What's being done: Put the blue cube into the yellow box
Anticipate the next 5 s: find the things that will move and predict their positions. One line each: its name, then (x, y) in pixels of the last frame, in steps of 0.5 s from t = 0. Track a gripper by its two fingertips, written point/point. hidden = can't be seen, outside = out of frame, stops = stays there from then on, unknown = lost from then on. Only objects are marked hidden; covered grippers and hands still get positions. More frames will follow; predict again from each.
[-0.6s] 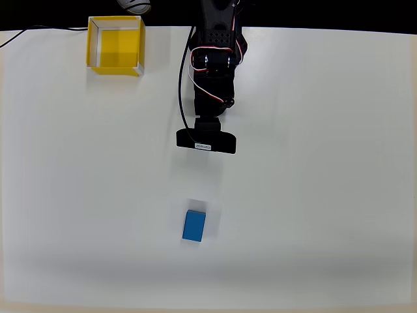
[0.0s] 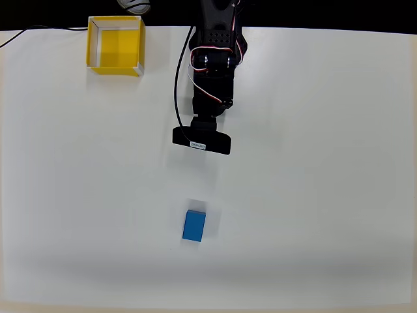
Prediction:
blue cube: (194, 226) (194, 226) (194, 226) (194, 226) (194, 226) (194, 225) (195, 224) (132, 215) (94, 150) (66, 71) (78, 44)
gripper: (209, 115)/(209, 115) (199, 130)/(215, 132) (173, 179)/(199, 188) (160, 215)/(191, 228) (166, 230)/(197, 242) (180, 232)/(208, 242) (186, 225)/(202, 229) (133, 216)/(148, 223) (35, 139)/(45, 154) (50, 54)/(53, 71) (71, 30)/(72, 48)

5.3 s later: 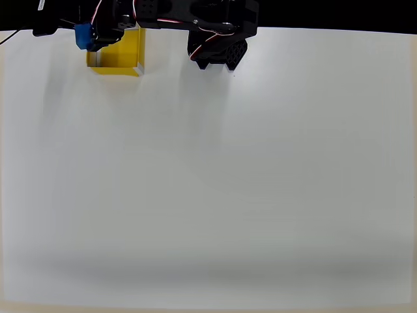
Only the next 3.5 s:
blue cube: (91, 36) (107, 40) (116, 43) (120, 45) stops
gripper: (87, 28)/(87, 45) (112, 35)/(111, 51) (116, 36)/(114, 55) (114, 30)/(115, 56) (127, 91)/(144, 112) (182, 139)/(201, 144) (208, 132)/(214, 132) (210, 116)/(210, 116)

